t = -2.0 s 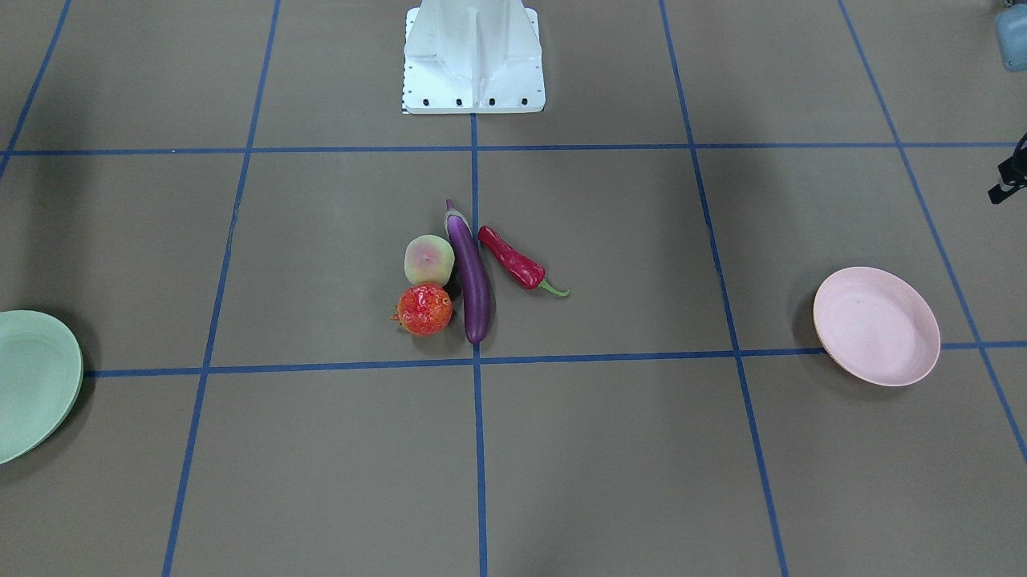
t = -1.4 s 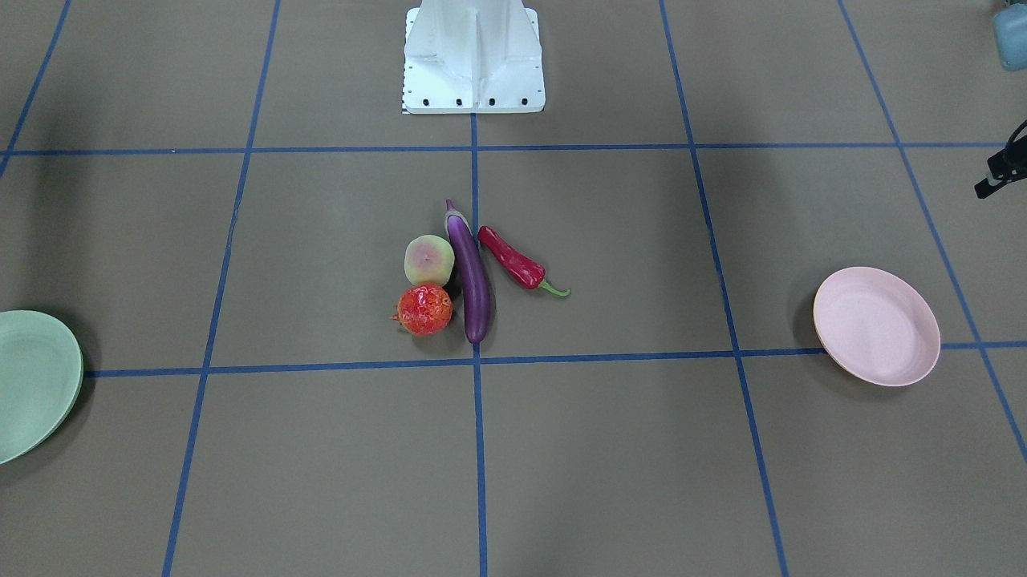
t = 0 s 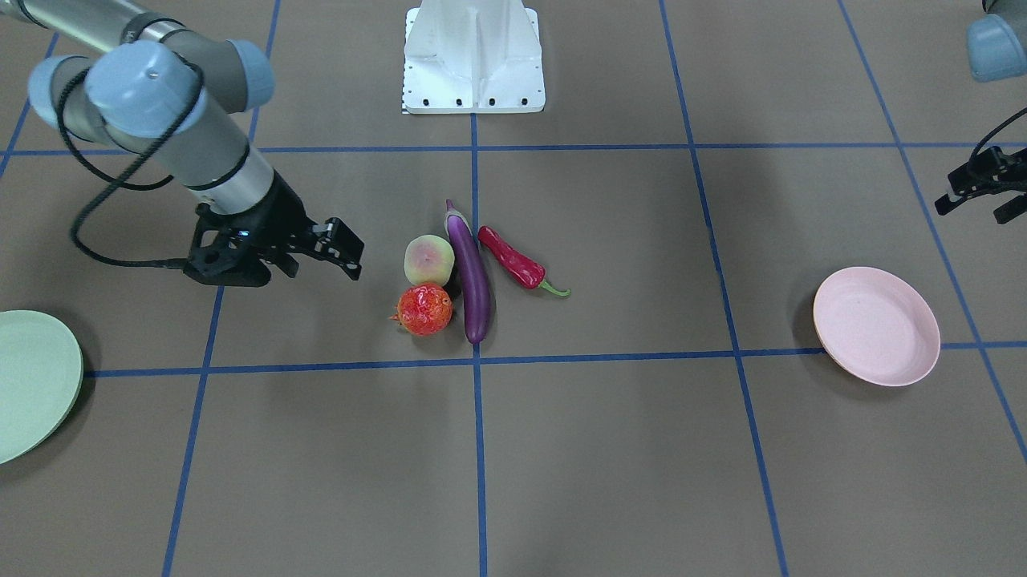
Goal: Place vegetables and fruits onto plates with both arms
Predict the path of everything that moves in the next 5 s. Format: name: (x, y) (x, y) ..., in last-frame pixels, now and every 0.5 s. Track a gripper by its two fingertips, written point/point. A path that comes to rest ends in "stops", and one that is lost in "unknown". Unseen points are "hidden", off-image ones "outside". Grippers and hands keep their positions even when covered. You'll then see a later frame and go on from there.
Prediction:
red pomegranate: (424, 309) (424, 309) (424, 309) (424, 309) (424, 309) (424, 309) (358, 332) (250, 368) (154, 401) hidden hidden
robot's left gripper: (994, 221)/(939, 211) (978, 223)/(924, 213) (977, 223)/(923, 213) (977, 223)/(923, 213) (977, 222)/(923, 213) (977, 222)/(923, 212) (943, 228)/(889, 218) (746, 242)/(694, 246) (605, 224)/(559, 243) (548, 245)/(505, 273) (535, 256)/(495, 282)
robot's right gripper: (357, 273)/(299, 272) (423, 329)/(369, 315) (435, 340)/(387, 320) (432, 331)/(386, 311) (438, 318)/(394, 299) (440, 315)/(398, 297) (441, 318)/(404, 300) (342, 372)/(303, 351) (146, 413)/(103, 395) (3, 405)/outside outside

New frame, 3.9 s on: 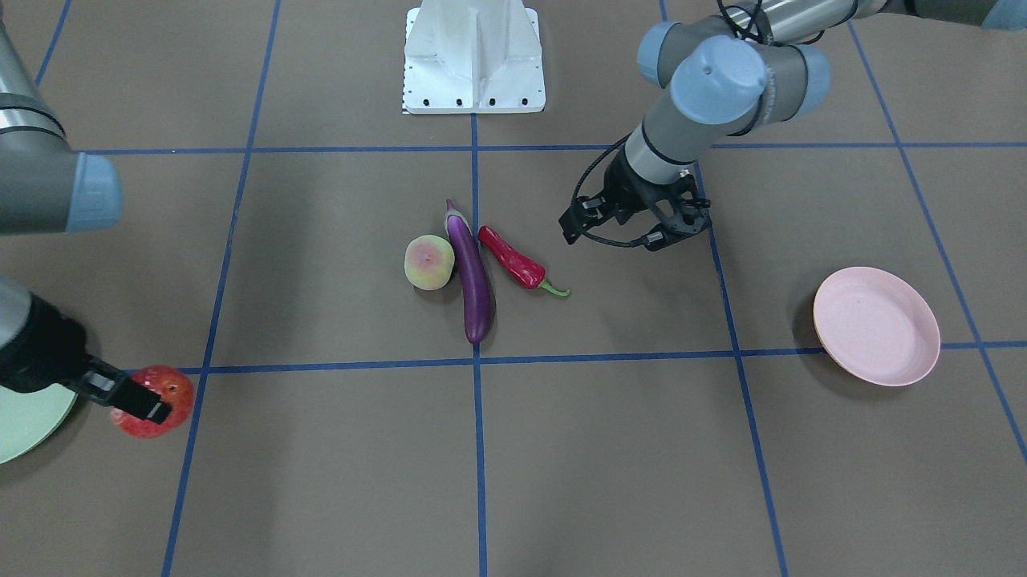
red chili pepper: (517, 261) (517, 261) (517, 261) (520, 276) (652, 301) (822, 328) (909, 338) (898, 340) (882, 341) stops
robot's left gripper: (614, 223)/(567, 240) (549, 244)/(506, 271) (537, 255)/(495, 281) (523, 275)/(505, 286) (617, 316)/(599, 325) (834, 344)/(814, 349) (916, 350)/(897, 355) (924, 348)/(880, 361) (823, 328)/(775, 346) (739, 306)/(691, 325) (676, 289)/(626, 308)
robot's right gripper: (165, 412)/(122, 392) (10, 407)/outside outside outside outside (54, 341)/outside (209, 287)/(154, 281) (360, 253)/(309, 241) (423, 250)/(377, 234) (444, 260)/(398, 243) (449, 270)/(404, 252)

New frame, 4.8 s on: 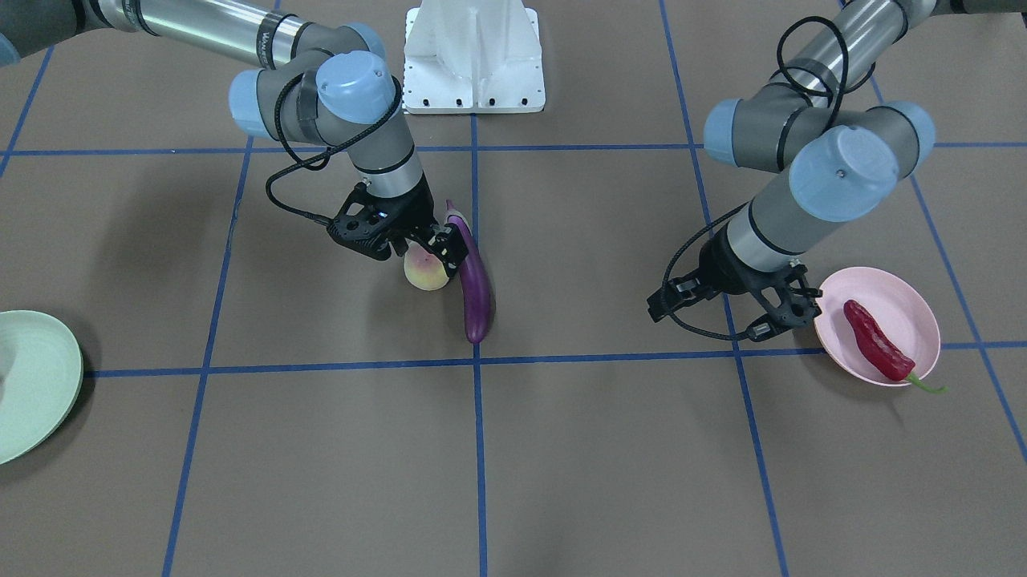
yellow-pink peach: (428, 261) (423, 262) (417, 262) (395, 269) (259, 321) (122, 372) (83, 377) (47, 380) (14, 383) stops
purple eggplant: (470, 274) (470, 274) (470, 274) (470, 274) (470, 274) (470, 274) (504, 289) (540, 305) (591, 319) (786, 324) (885, 314)
robot's left gripper: (702, 296)/(654, 315) (617, 273)/(565, 293) (589, 266)/(538, 285) (585, 265)/(534, 285) (558, 264)/(505, 282) (502, 268)/(449, 284) (488, 270)/(439, 281) (479, 286)/(456, 291) (599, 316)/(576, 319) (812, 327)/(789, 330) (907, 313)/(886, 317)
robot's right gripper: (450, 268)/(404, 250) (446, 270)/(402, 252) (429, 267)/(398, 254) (413, 267)/(383, 255) (319, 314)/(287, 299) (129, 382)/(91, 369) (24, 396)/outside outside (14, 389)/outside (41, 375)/outside (50, 370)/outside

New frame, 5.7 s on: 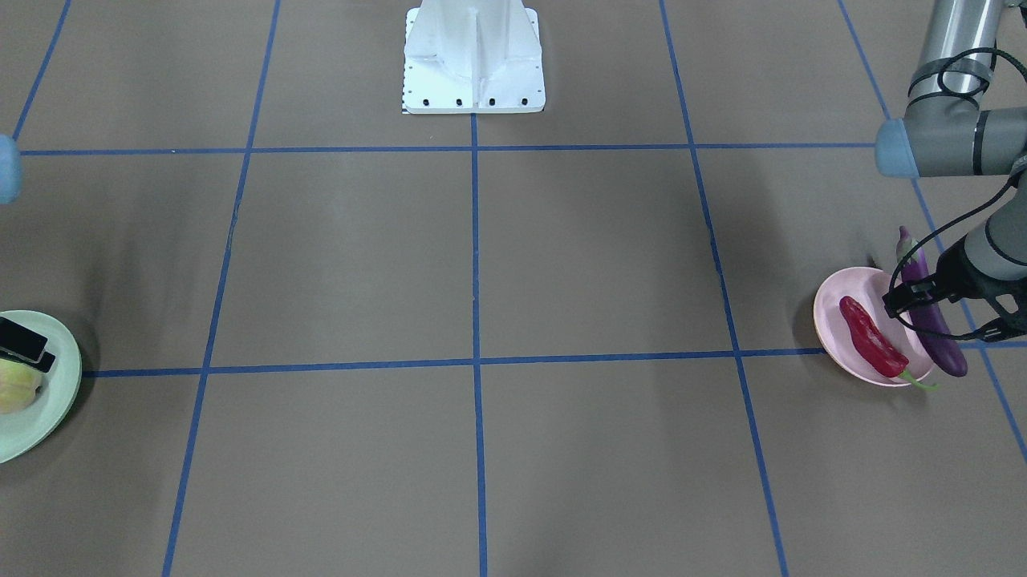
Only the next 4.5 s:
purple eggplant: (929, 309) (911, 306) (907, 306) stops
robot's left gripper: (944, 301)/(891, 314) (949, 306)/(893, 320) (943, 307)/(885, 318) (993, 312)/(927, 307) outside/(1008, 289) outside outside outside outside outside
robot's right gripper: (50, 363)/outside (50, 358)/outside (45, 355)/outside outside outside outside outside outside stops

